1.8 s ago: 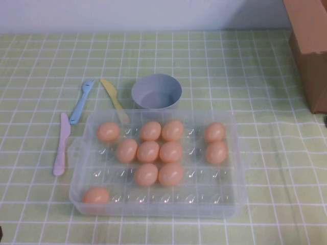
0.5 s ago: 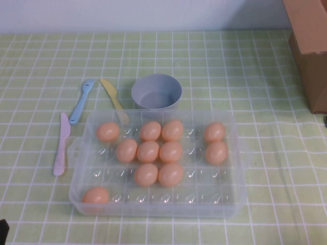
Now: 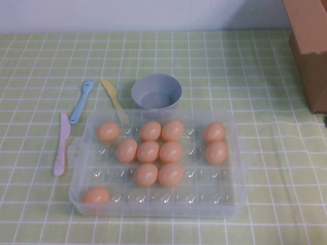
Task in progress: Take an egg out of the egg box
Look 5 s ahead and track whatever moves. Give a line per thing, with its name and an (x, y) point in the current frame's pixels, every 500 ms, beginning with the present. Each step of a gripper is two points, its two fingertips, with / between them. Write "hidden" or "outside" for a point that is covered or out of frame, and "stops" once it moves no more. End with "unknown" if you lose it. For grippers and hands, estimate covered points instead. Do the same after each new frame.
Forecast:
robot's left gripper: outside (6, 197)/(6, 197) (20, 168)/(20, 168) (79, 155)/(79, 155) (116, 159)/(116, 159) (104, 163)/(124, 177) (98, 171)/(120, 185) (97, 172)/(119, 186) (91, 176)/(113, 190) (91, 180)/(112, 195) (90, 181)/(110, 197)

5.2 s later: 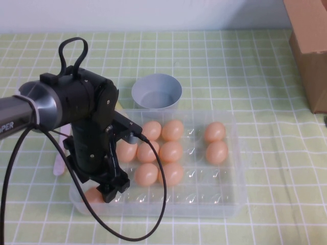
brown egg: (96, 198) (95, 197) (94, 197) (94, 193) (94, 177) (125, 111) (144, 80) (147, 94) (148, 97) (145, 99) (145, 98)
robot's left gripper: (89, 182)/(108, 198) (89, 185)/(108, 201) (88, 185)/(106, 199) (90, 188)/(108, 202) (91, 179)/(106, 190) (129, 91)/(145, 100) (144, 71)/(159, 76) (146, 82)/(160, 88) (145, 84)/(161, 92) (137, 51)/(141, 53) (68, 97)/(68, 97)

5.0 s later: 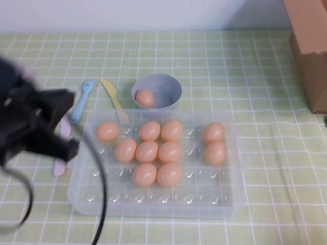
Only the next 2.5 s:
robot's left gripper: (68, 97)/(68, 97) (2, 172)/(3, 172) (24, 191)/(24, 191) outside (3, 234)/(3, 234) (3, 235)/(3, 235)

